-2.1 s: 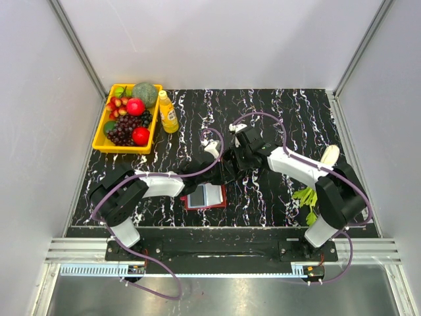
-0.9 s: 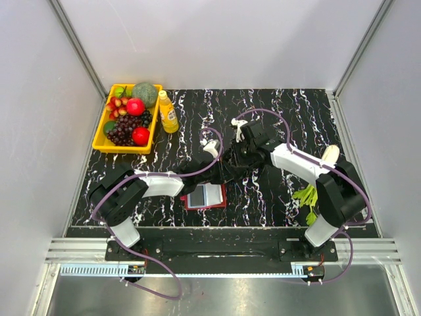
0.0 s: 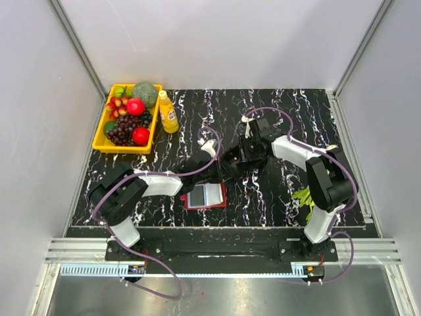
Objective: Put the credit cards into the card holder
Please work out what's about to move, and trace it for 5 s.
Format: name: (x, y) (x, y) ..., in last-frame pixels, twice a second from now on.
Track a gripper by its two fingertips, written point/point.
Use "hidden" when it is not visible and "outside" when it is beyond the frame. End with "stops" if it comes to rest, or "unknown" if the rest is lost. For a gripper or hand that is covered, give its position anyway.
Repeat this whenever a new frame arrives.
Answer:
black credit card: (241, 165) (241, 163) (241, 162) (241, 161) (240, 161) (239, 160) (237, 160) (235, 161) (232, 161) (222, 171) (212, 181)
left gripper: (230, 178)/(228, 171) (230, 177)/(227, 171) (229, 175)/(227, 170) (230, 175)/(227, 171) (229, 176)/(227, 171) (229, 175)/(226, 170) (227, 173)/(225, 168) (224, 170)/(221, 164) (220, 168)/(217, 161) (194, 187)/(198, 181) (189, 196)/(193, 191)
right gripper: (246, 165)/(241, 157) (249, 159)/(243, 153) (249, 159)/(244, 153) (248, 158)/(243, 153) (246, 158)/(241, 152) (244, 159)/(239, 154) (241, 159)/(237, 155) (236, 159)/(233, 155) (231, 160)/(228, 156) (226, 173)/(225, 170) (216, 179)/(215, 177)

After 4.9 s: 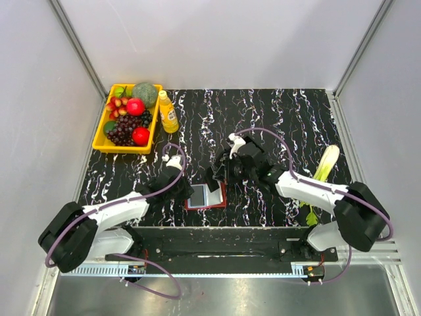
red card holder: (205, 196) (205, 196) (205, 196) (205, 196) (209, 196) (211, 196) (211, 196) (211, 196) (211, 196) (211, 196) (215, 197)
black credit card: (211, 179) (213, 187) (214, 190) (214, 190) (214, 189) (217, 182) (221, 179) (226, 175) (223, 180) stops
left gripper: (189, 196)/(193, 191) (187, 197)/(190, 192) (188, 197)/(192, 192) (188, 197)/(192, 192) (192, 195)/(196, 191) (196, 193)/(199, 188) (201, 192)/(206, 187) (207, 194)/(212, 189) (198, 195)/(202, 190) stops
right gripper: (216, 178)/(215, 176) (216, 184)/(215, 181) (218, 187)/(216, 184) (218, 187)/(216, 184) (218, 187)/(217, 183) (220, 180)/(219, 177) (225, 177)/(223, 174) (230, 174)/(228, 170) (226, 178)/(225, 175) stops

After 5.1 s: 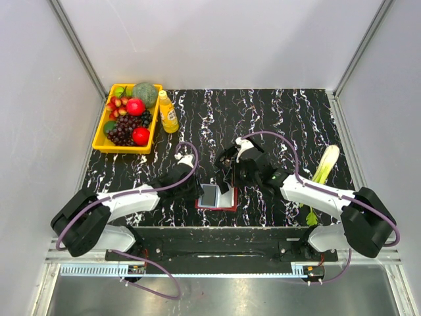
black credit card: (222, 183) (226, 178) (230, 177) (232, 178) (231, 185) (229, 193) (228, 195) (227, 197) (225, 198) stops
left gripper: (200, 196)/(203, 191) (207, 194)/(211, 190) (217, 197)/(221, 193) (221, 198)/(226, 193) (214, 197)/(218, 193) (208, 199)/(212, 194) (206, 199)/(210, 195) stops
right gripper: (226, 181)/(224, 178) (230, 176)/(229, 173) (234, 175)/(233, 172) (237, 176)/(236, 173) (236, 185)/(234, 181) (234, 194)/(233, 191) (233, 197)/(232, 194) (232, 198)/(231, 195) stops

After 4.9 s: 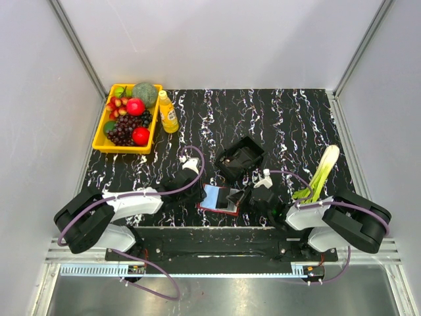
black credit card: (224, 198) (221, 197) (212, 196) stops
right gripper: (229, 199)/(228, 196) (227, 198)/(226, 195) (219, 198)/(218, 195) (216, 197)/(214, 193) (218, 198)/(217, 195) (221, 200)/(219, 196) (225, 197)/(224, 193) (231, 191)/(228, 186) (239, 173)/(235, 168) (243, 161)/(238, 154) (244, 160)/(238, 153)

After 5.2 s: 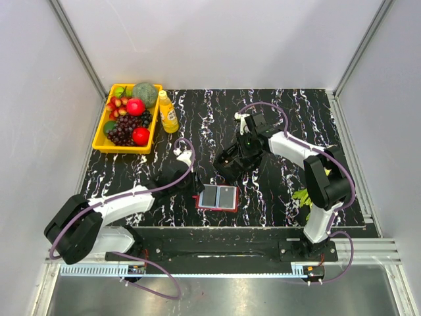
left gripper: (201, 192)/(205, 188) (201, 192)/(205, 188) (201, 192)/(205, 188) (201, 193)/(205, 188) (202, 193)/(206, 189) (202, 193)/(206, 189) (208, 190)/(210, 183) (214, 186)/(214, 177) (217, 185)/(215, 176) (219, 183)/(217, 175) (219, 182)/(217, 175)

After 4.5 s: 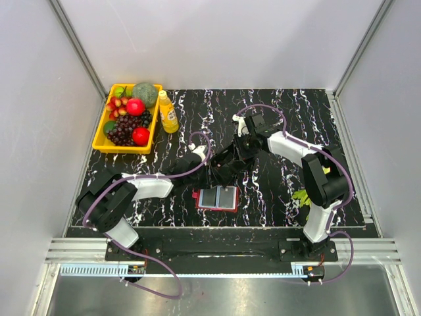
right gripper: (243, 163)/(234, 157) (241, 163)/(232, 156) (239, 163)/(230, 156) (238, 164)/(229, 157) (237, 164)/(228, 157) (237, 164)/(228, 157) (236, 164)/(227, 158) stops

